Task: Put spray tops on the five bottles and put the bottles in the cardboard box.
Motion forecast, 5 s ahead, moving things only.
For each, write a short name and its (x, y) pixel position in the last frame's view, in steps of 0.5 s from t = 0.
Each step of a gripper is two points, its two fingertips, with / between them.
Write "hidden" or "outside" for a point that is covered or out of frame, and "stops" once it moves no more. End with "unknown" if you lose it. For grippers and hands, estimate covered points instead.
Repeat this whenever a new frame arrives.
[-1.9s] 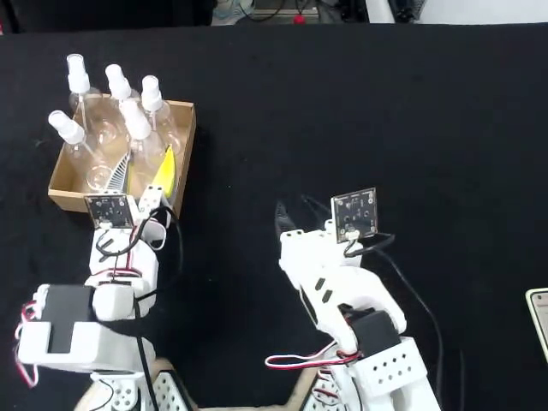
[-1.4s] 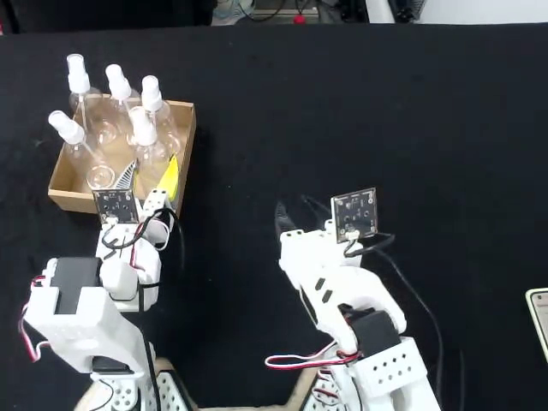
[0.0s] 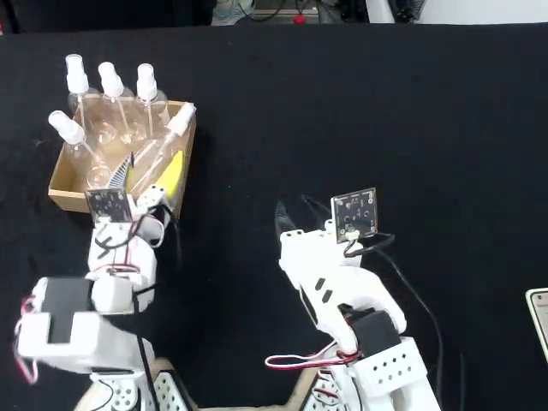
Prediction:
left gripper: (133, 152)/(181, 151) (133, 152)/(180, 154) (134, 153)/(179, 158) (134, 153)/(177, 162) stops

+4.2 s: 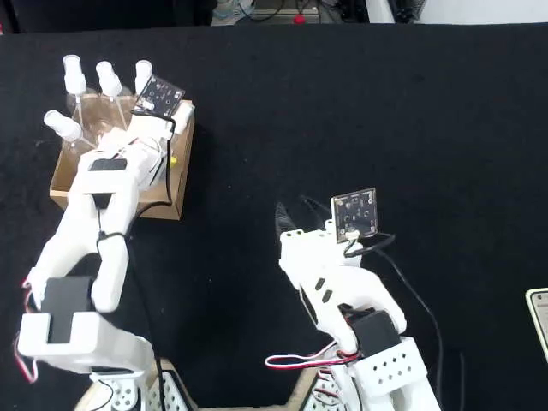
left gripper: (135, 147)/(176, 160) (135, 147)/(175, 160) (134, 147)/(174, 159) (134, 147)/(175, 160) (136, 146)/(178, 161) (135, 149)/(176, 167) (135, 150)/(175, 168) (136, 149)/(170, 167) (135, 147)/(164, 164) (136, 146)/(169, 164) (136, 147)/(169, 166)

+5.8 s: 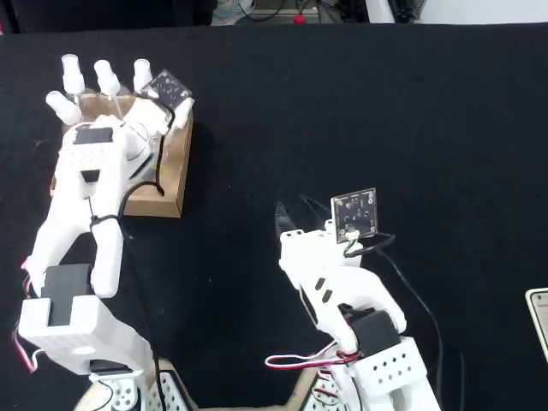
clear plastic bottle: (152, 158) (152, 158) (152, 158) (152, 157) (151, 154) (148, 156) (145, 161) (144, 161) (140, 158) (168, 186) (192, 202)
white spray top: (179, 119) (179, 119) (179, 119) (179, 119) (179, 117) (190, 123) (207, 136) (211, 140) (216, 133) (260, 163) (282, 177)
cardboard box: (123, 154) (123, 154) (123, 154) (123, 154) (123, 154) (123, 158) (122, 164) stops
left gripper: (132, 149)/(158, 170) (132, 148)/(161, 169) (134, 149)/(168, 172) (135, 149)/(163, 169) (134, 146)/(160, 165) (134, 147)/(159, 167) (134, 151)/(159, 173) (135, 152)/(161, 175) (132, 148)/(160, 170) (159, 172)/(190, 199) (179, 186)/(213, 218)
right gripper: (279, 201)/(301, 195) (279, 201)/(301, 195) (279, 201)/(301, 195) (279, 201)/(301, 195) (279, 201)/(301, 195) (279, 201)/(301, 195) (279, 201)/(301, 195) (288, 199)/(310, 193) (288, 199)/(310, 193) (301, 195)/(326, 192) (374, 178)/(398, 182)

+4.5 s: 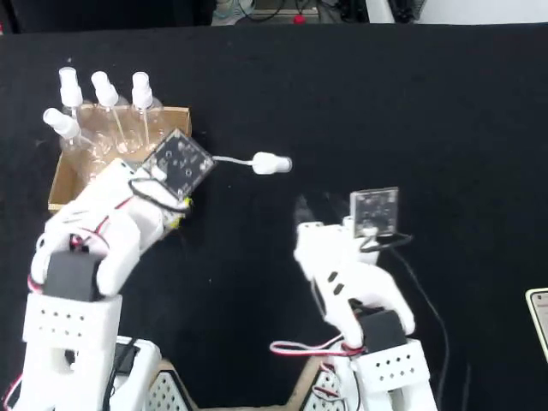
clear plastic bottle: (168, 186) (192, 202) (203, 195) (205, 181) (204, 169) stops
white spray top: (260, 163) (282, 177) (288, 156) (288, 117) (290, 113) (290, 110) (279, 92) (281, 97) (283, 102) (285, 105) (270, 106)
left gripper: (159, 172)/(190, 199) (179, 186)/(213, 218) (185, 183)/(226, 205) (184, 171)/(230, 183) (181, 159)/(229, 168) stops
right gripper: (301, 195)/(326, 192) (374, 178)/(398, 182) (406, 174)/(428, 184) (409, 169)/(432, 178) (365, 142)/(389, 144) (317, 112)/(340, 109) (291, 102)/(317, 95) (299, 101)/(326, 97) (292, 88)/(315, 95) (278, 71)/(297, 90) (256, 73)/(276, 90)

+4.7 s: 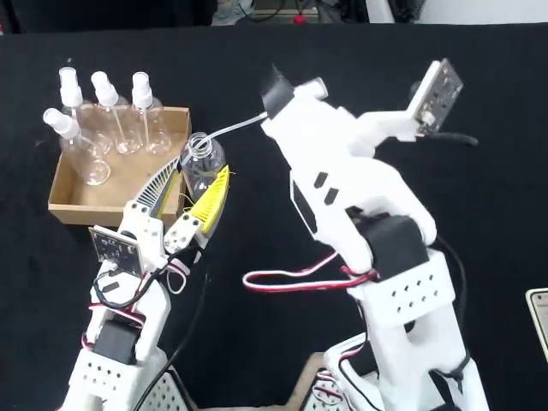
clear plastic bottle: (204, 167) (203, 167) (202, 167) (202, 168) (203, 170) (204, 170) (205, 171) (218, 176) (249, 184) (266, 191) (281, 198)
white spray top: (286, 106) (259, 106) (232, 106) (204, 122) (196, 138) (198, 136) (199, 138) (212, 146) (243, 161) (275, 166) (306, 170)
left gripper: (180, 157)/(229, 165) (179, 156)/(228, 165) (179, 156)/(228, 165) (178, 156)/(227, 166) (179, 158)/(228, 167) (180, 158)/(228, 167) (182, 159)/(230, 170) (195, 163)/(243, 178) (225, 169)/(274, 190) (251, 173)/(295, 197) (275, 177)/(313, 203)
right gripper: (273, 64)/(289, 88) (245, 78)/(267, 91) (216, 92)/(244, 93) (186, 118)/(214, 106) (178, 135)/(198, 116) (179, 138)/(212, 108) (203, 144)/(244, 108) (261, 159)/(305, 132) (360, 190)/(404, 187) (375, 203)/(416, 204) (369, 212)/(406, 212)

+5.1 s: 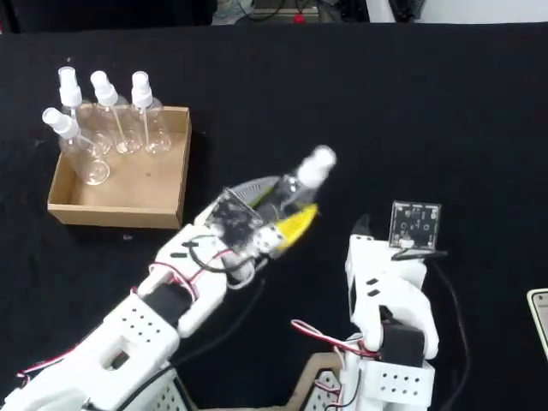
clear plastic bottle: (283, 199) (279, 188) (278, 185) (296, 182) (299, 187) stops
white spray top: (313, 170) (294, 157) (286, 152) (301, 152) (304, 159) (304, 159) (304, 159) (304, 159) (304, 159) (304, 159) (308, 161)
left gripper: (280, 177)/(317, 205) (268, 170)/(306, 190) (263, 170)/(301, 184) (282, 160)/(319, 177) (283, 172)/(325, 196) (283, 171)/(327, 196) (285, 161)/(329, 185) (286, 158)/(330, 181) (288, 154)/(333, 178) (289, 152)/(334, 176) (293, 154)/(334, 176)
right gripper: (367, 214)/(404, 214) (373, 214)/(409, 215) (376, 213)/(413, 215) stops

